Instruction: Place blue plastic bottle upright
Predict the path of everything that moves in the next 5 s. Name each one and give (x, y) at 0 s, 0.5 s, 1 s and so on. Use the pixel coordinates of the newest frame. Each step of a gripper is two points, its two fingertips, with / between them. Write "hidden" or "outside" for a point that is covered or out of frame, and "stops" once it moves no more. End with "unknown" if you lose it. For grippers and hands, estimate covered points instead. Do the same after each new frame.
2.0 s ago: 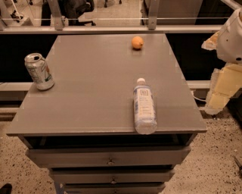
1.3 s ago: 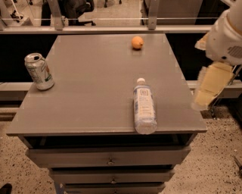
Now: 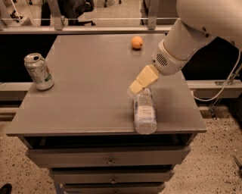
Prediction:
clear plastic bottle with blue label: (145, 108) (145, 108) (145, 108) (144, 110) (145, 107) (152, 97) (168, 80) (168, 63) (170, 41) (175, 40) (173, 38)
robot gripper with yellow fingers: (130, 95)/(167, 69) (119, 94)/(168, 80) (114, 97)/(162, 88) (118, 102)/(155, 96) (128, 100)/(154, 94) (136, 90)/(158, 83) (149, 72)/(169, 65) (152, 52)/(162, 45) (158, 28)/(165, 23) (163, 26)/(170, 21) (161, 25)/(169, 20)

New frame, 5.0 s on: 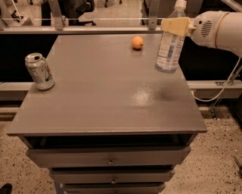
clear plastic bottle with blue label: (173, 38) (161, 38) (150, 39) (146, 42) (146, 47) (146, 51) (146, 55) (147, 58) (148, 59) (150, 59) (151, 59)
robot gripper with yellow fingers: (161, 25)/(169, 20) (151, 25)/(159, 19) (140, 31)/(148, 22) (134, 40)/(144, 25) (134, 45)/(144, 29) (134, 49)/(143, 33) (134, 52)/(144, 36) (134, 55)/(144, 38) (136, 64)/(151, 34) (141, 71)/(161, 30) (150, 70)/(169, 30)

